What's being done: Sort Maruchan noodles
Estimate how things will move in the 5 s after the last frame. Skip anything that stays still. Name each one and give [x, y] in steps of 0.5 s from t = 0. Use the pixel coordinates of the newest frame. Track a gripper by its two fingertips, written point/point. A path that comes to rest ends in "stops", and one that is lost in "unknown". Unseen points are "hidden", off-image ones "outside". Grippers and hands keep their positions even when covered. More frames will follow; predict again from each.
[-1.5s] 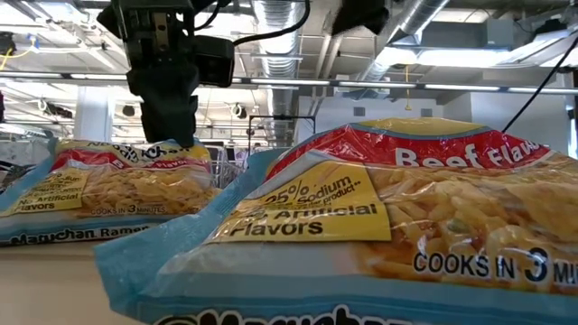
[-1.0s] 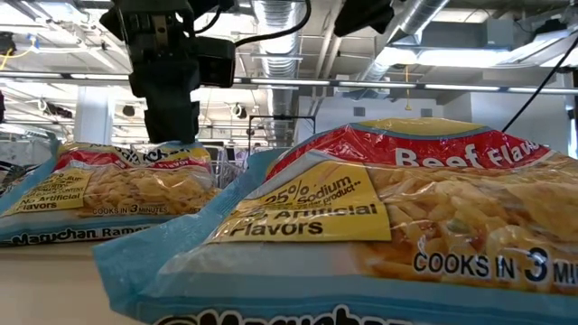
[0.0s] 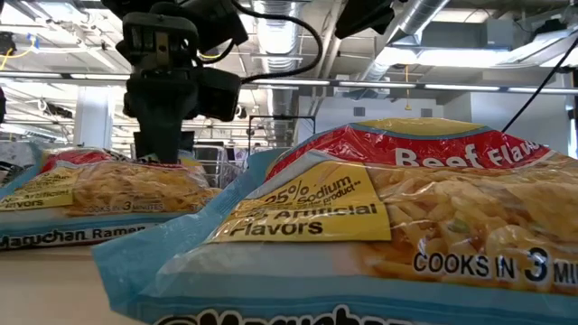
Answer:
blue beef ramen packet: [104, 198] [120, 192] [136, 186] [147, 183] [153, 184] [159, 184] [163, 185] stops
robot's left gripper: [171, 178]/[171, 163] [184, 164]/[184, 164] [208, 141]/[208, 141] [212, 130]/[212, 130] [212, 133]/[212, 133] [218, 135]/[218, 135] [231, 131]/[231, 131] [237, 71]/[237, 71] [226, 5]/[226, 5] outside [212, 22]/[212, 22]
robot's right gripper: [339, 26]/[338, 35] [339, 27]/[338, 35] [339, 27]/[338, 35] [333, 21]/[331, 33] [292, 39]/[291, 52] [273, 83]/[273, 92] [278, 80]/[277, 92] [256, 66]/[257, 78] [237, 47]/[239, 59] [217, 39]/[222, 52] [209, 58]/[212, 71]

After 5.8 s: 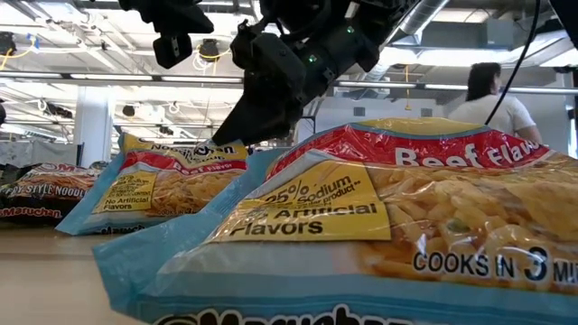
blue beef ramen packet: [164, 185] [163, 189] [166, 192] [195, 151] [247, 94] [270, 78] [285, 86] [290, 131] hidden hidden hidden
robot's left gripper: [211, 27]/[211, 27] [211, 27]/[211, 27] [209, 32]/[209, 32] [208, 34]/[208, 34] [208, 36]/[208, 36] [208, 36]/[208, 36] [203, 50]/[203, 50] [202, 52]/[202, 52] [201, 53]/[201, 53] [198, 56]/[198, 56] [200, 60]/[200, 60]
robot's right gripper: [217, 135]/[221, 145] [233, 150]/[235, 159] [234, 155]/[234, 155] [228, 80]/[228, 81] [261, 46]/[261, 46] [283, 28]/[283, 28] [306, 52]/[306, 52] [306, 107]/[306, 107] [300, 141]/[300, 141] [303, 151]/[305, 151] [306, 153]/[313, 153]

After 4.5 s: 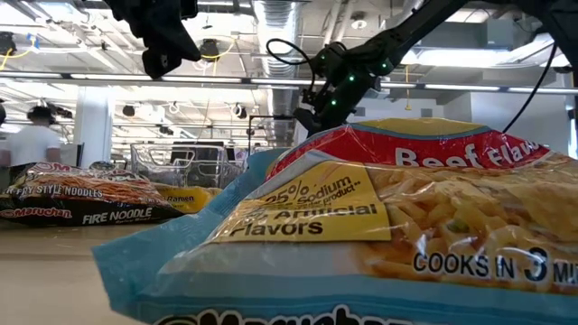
yellow ramen packet: [181, 199] [181, 199] [181, 199] [181, 199] [181, 199] [181, 199] [181, 199] [181, 199] [181, 199] [183, 192] [196, 160]
black Fire Noodle packet: [81, 195] [81, 195] [81, 195] [81, 195] [81, 195] [81, 195] [81, 195] [81, 195] [81, 195] [77, 195] [64, 195]
robot's left gripper: [198, 56]/[198, 56] [200, 60]/[200, 60] [193, 65]/[193, 64] [194, 76]/[197, 63] [176, 66]/[174, 49] [158, 103]/[150, 96] [180, 148]/[172, 149] [190, 180]/[183, 186] [188, 203]/[183, 212] [185, 200]/[185, 201] [220, 126]/[220, 126]
robot's right gripper: [303, 151]/[305, 151] [306, 153]/[313, 153] [303, 119]/[310, 119] [312, 67]/[318, 70] [321, 38]/[325, 43] [318, 27]/[322, 33] [322, 32]/[325, 38] stops

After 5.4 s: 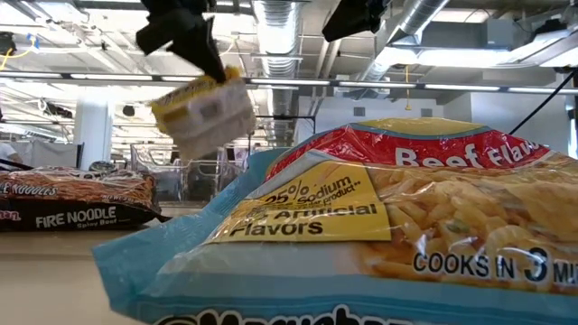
yellow ramen packet: [205, 113] [198, 89] [203, 108] [217, 115] [209, 148] [195, 186] [192, 194] stops
robot's left gripper: [226, 74]/[226, 74] [216, 59]/[216, 59] [217, 81]/[217, 81] [218, 84]/[218, 84] [196, 110]/[196, 110] [211, 108]/[211, 108] [222, 108]/[223, 109] [215, 157]/[214, 158] [209, 166]/[208, 165] [204, 185]/[201, 184] [200, 190]/[200, 190]
robot's right gripper: [323, 32]/[326, 39] [323, 32]/[326, 39] [323, 32]/[326, 39] [323, 32]/[326, 39] [323, 32]/[326, 39] [323, 31]/[326, 38] [323, 31]/[326, 37] [323, 31]/[326, 37] [319, 42]/[322, 48] [320, 85]/[322, 88] [319, 83]/[321, 87]

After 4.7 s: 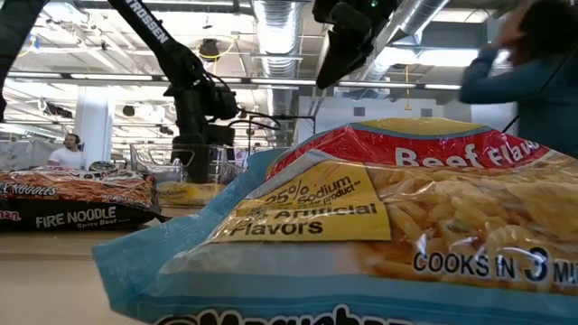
robot's left gripper: [201, 190]/[198, 190] [201, 190]/[201, 190] [203, 176]/[203, 176] [197, 170]/[197, 170] [187, 136]/[187, 136] [184, 164]/[184, 164] [193, 168]/[191, 165] [206, 170]/[204, 166] [190, 188]/[187, 185] [181, 200]/[179, 197] [180, 201]/[179, 200]

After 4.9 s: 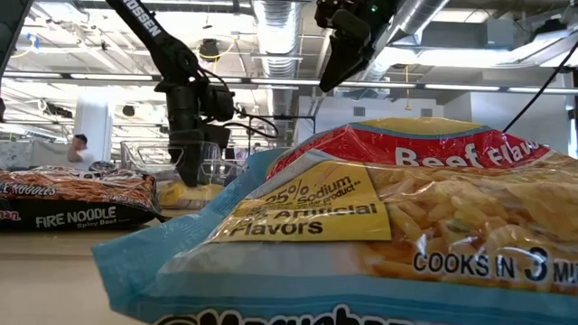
yellow ramen packet: [190, 194] [190, 188] [197, 176] [209, 163] [216, 163] [219, 164] [224, 177] [225, 181] [224, 181] [210, 181] [210, 181]
robot's left gripper: [179, 201]/[179, 200] [182, 192]/[182, 192] [199, 167]/[199, 167] [220, 144]/[220, 144] [217, 144]/[217, 144] [219, 144]/[219, 144] [215, 170]/[219, 170] [213, 153]/[218, 153] [186, 165]/[192, 165] [172, 167]/[178, 168] [193, 148]/[198, 147]

